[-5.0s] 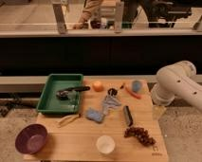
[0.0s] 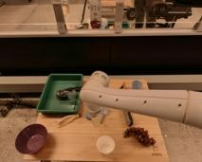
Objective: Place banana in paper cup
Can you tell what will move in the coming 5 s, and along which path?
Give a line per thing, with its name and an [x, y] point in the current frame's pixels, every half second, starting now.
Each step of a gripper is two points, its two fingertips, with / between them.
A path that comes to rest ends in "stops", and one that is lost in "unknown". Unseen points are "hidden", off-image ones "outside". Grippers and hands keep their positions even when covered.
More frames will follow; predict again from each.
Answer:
robot's right gripper: [97, 124]/[86, 103] [89, 123]/[78, 102] [84, 122]/[73, 102] [81, 121]/[69, 102] [79, 121]/[67, 102] [77, 120]/[66, 101] [76, 118]/[65, 101] [76, 117]/[64, 101] [76, 118]/[65, 102] [77, 119]/[65, 104] [76, 120]/[65, 105]

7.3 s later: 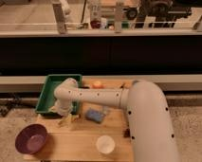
green tray: [59, 95] [59, 95] [59, 95] [59, 95] [58, 95] [58, 95] [58, 96] [59, 99] [59, 101] stops
banana: [68, 120] [68, 120] [68, 120] [68, 120] [68, 120] [68, 121] [68, 121] [69, 123] [70, 124] stops
black can opener: [70, 93] [69, 93] [69, 93] [69, 93] [69, 93] [69, 93] [68, 94] [68, 95] [68, 97] stops
robot's right gripper: [68, 125]/[52, 113] [69, 125]/[52, 113] [69, 125]/[52, 113] [69, 125]/[52, 113] [69, 125]/[52, 113] [69, 125]/[53, 113] [66, 123]/[55, 115] [69, 124]/[53, 112] [68, 121]/[51, 109] [61, 104]/[43, 91] [61, 98]/[43, 83]

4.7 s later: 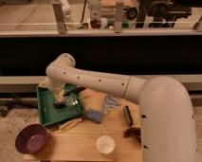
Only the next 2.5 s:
robot's right gripper: [60, 99]/[41, 85] [65, 101]/[48, 86] [76, 117]/[62, 100] [77, 120]/[61, 104] [85, 121]/[66, 112] [88, 124]/[69, 114]

